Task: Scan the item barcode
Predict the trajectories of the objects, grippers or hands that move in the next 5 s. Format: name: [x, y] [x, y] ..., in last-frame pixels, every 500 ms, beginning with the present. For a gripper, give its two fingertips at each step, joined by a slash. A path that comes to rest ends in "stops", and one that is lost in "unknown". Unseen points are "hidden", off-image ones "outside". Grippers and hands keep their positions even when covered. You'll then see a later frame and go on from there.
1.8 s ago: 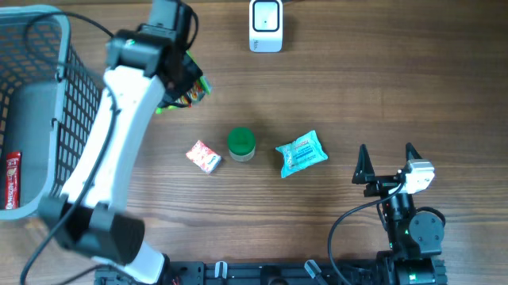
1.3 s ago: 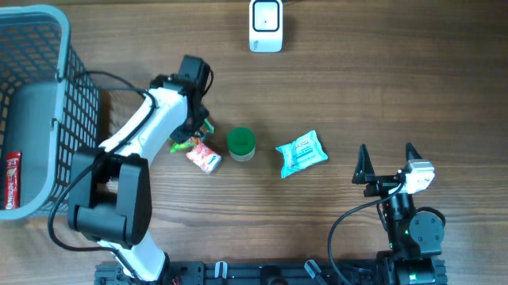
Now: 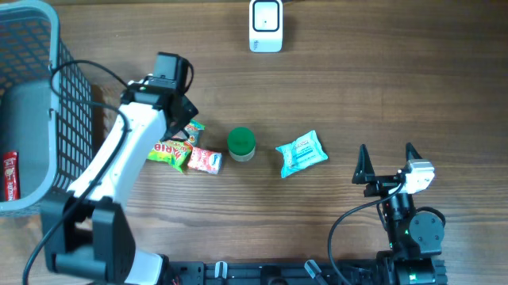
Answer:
robot's left gripper: [178, 122]/[178, 122] [180, 154]/[180, 154] [173, 115]/[175, 113] [177, 144]/[177, 144] [132, 83]/[169, 55] outside/[10, 76] outside [3, 185]/[19, 145] [23, 168]/[23, 168] [17, 187]/[17, 187] [1, 189]/[1, 189]

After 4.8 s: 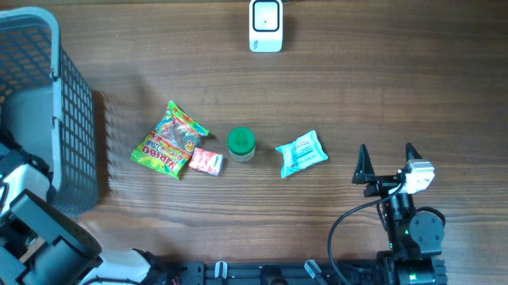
red Nescafe stick sachet: hidden hidden [28, 161] hidden [49, 154] [49, 156] [48, 153] [11, 129] [66, 87] [204, 104] [251, 123]
robot's left gripper: [9, 185]/[9, 185] [7, 197]/[6, 197] [21, 164]/[21, 164] [41, 157]/[41, 121] [15, 153]/[40, 120] [36, 157]/[68, 133] [53, 146]/[53, 146] [7, 111]/[7, 111] [36, 67]/[36, 67] [231, 98]/[231, 98] [267, 128]/[267, 128]

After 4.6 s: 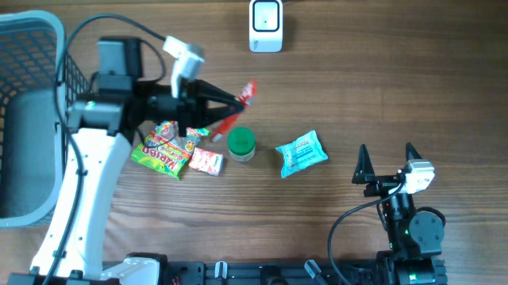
red Nescafe stick sachet: [235, 110] [255, 126] [263, 123] [254, 89] [245, 55] [250, 36] [264, 30] [297, 62] [338, 96] [342, 103] [347, 110]
robot's left gripper: [243, 107]/[243, 107] [271, 131]/[271, 131] [277, 128]/[277, 128] [256, 61]/[256, 61] [247, 39]/[247, 39] [256, 17]/[256, 17] [262, 23]/[262, 23] [281, 51]/[281, 51] [354, 93]/[354, 93] [348, 100]/[380, 116] [312, 1]/[359, 30]
robot's right gripper: [363, 146]/[405, 144] [363, 146]/[405, 144] [363, 146]/[405, 144] [363, 146]/[405, 144] [363, 146]/[405, 144] [363, 146]/[405, 144] [363, 146]/[405, 144] [363, 146]/[405, 144] [363, 146]/[405, 144] [366, 144]/[407, 144] [354, 182]/[389, 180]

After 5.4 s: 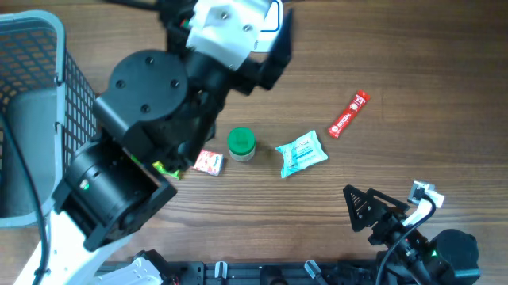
red Nescafe stick sachet: [349, 114] [349, 114] [350, 114] [353, 115] [383, 119] [452, 127] [476, 132] [488, 137] [500, 141] stops
robot's left gripper: outside/[285, 15] outside/[261, 10] outside [46, 21]/[130, 32] [1, 44]/[97, 49] outside/[34, 117] outside/[63, 121] outside/[4, 126] outside/[19, 117] outside outside
robot's right gripper: [346, 187]/[367, 190] [340, 141]/[364, 165] [345, 104]/[367, 122] [344, 108]/[365, 125] [358, 114]/[358, 114] [460, 123]/[461, 124] outside [483, 101]/[502, 134] [360, 88]/[398, 104] [290, 145]/[330, 145] [279, 159]/[303, 156]

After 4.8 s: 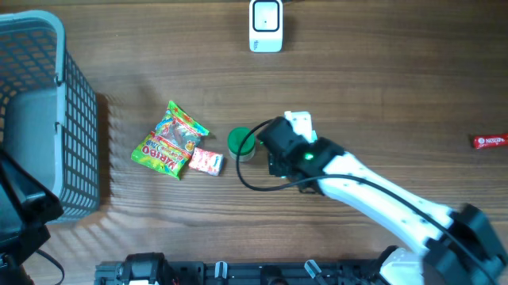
teal wipes packet: [302, 154] [303, 154] [281, 167] [258, 181] [236, 195] [270, 177] [305, 159] [302, 162] [298, 164] [297, 169] [293, 171]
robot's left gripper: outside outside outside outside outside outside/[19, 206] outside/[15, 226] outside/[16, 225] outside/[17, 225] outside/[15, 226] outside/[10, 231]
robot's right gripper: [278, 155]/[310, 152] [296, 160]/[297, 160] [273, 168]/[274, 167] [249, 197]/[249, 196] [248, 203]/[247, 201] [282, 163]/[284, 162] [285, 157]/[317, 154] [295, 155]/[295, 155] [291, 176]/[291, 176] stops

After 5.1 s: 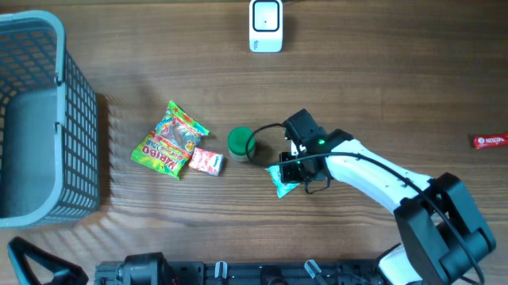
teal wipes packet: [291, 172] [294, 175] [292, 174] [283, 175] [265, 178] [260, 168] [262, 159] [264, 150] [270, 115] [284, 55] [282, 15]
robot's left gripper: outside/[10, 235] outside/[23, 267] outside/[25, 267] outside/[25, 267] outside/[25, 266] outside/[25, 266] outside/[25, 266] outside/[25, 266] outside/[40, 270] outside/[82, 217] [69, 159]/[129, 155]
robot's right gripper: [287, 177]/[287, 177] [276, 166]/[313, 164] [293, 167]/[323, 188] [286, 176]/[289, 178] [273, 184]/[274, 185] [270, 174]/[271, 175] [276, 165]/[276, 167] [281, 177]/[282, 178] [274, 117]/[274, 118] [293, 69]/[293, 70] [279, 22]/[280, 23]

